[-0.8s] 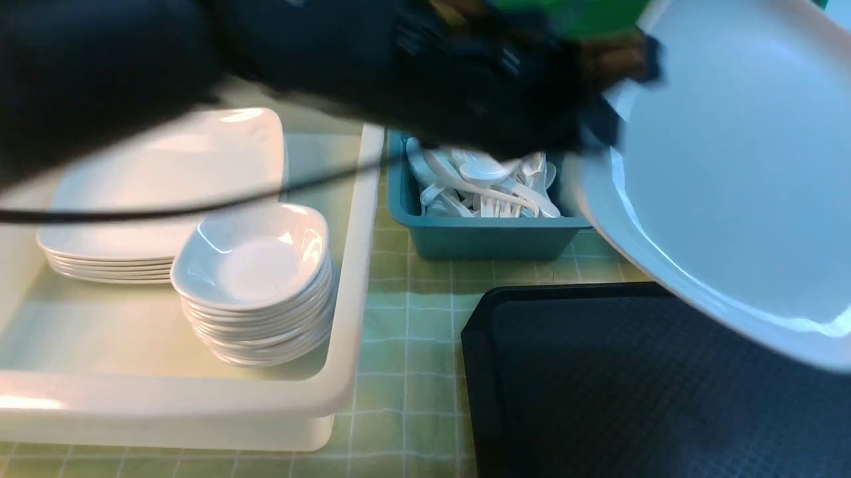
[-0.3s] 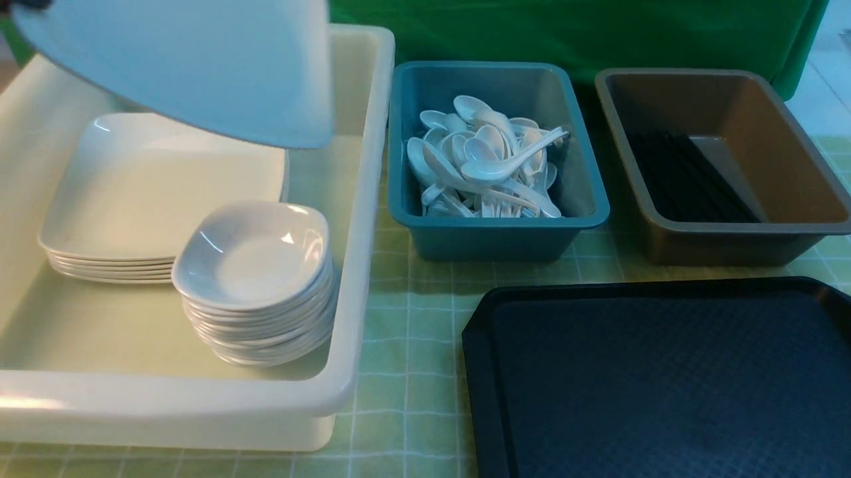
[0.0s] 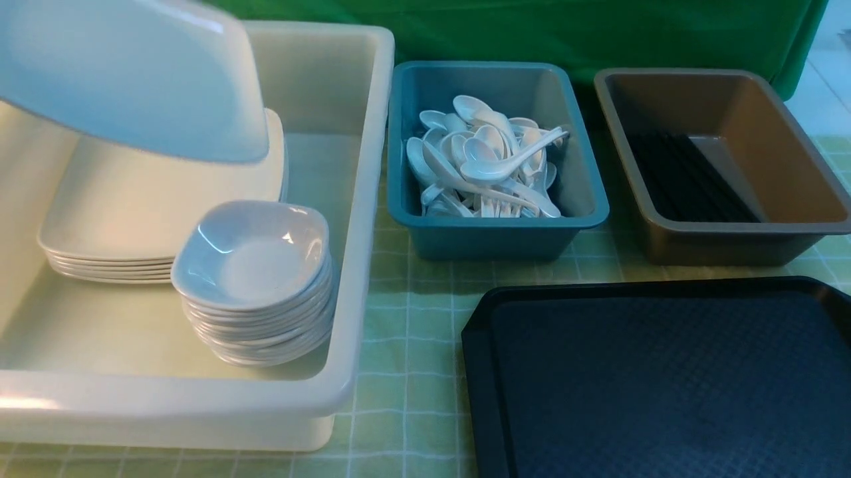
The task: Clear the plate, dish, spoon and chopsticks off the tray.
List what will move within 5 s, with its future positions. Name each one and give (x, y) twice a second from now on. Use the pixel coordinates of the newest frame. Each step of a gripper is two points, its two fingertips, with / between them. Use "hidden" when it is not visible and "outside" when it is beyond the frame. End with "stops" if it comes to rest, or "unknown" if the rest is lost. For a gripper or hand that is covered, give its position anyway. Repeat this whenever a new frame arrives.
white rectangular plate: (117, 64) (136, 123) (158, 134) (166, 177) stops
black robot gripper: outside (29, 121)/(9, 130) (51, 147)/(25, 154) (60, 155)/(19, 171) outside outside outside outside outside outside outside

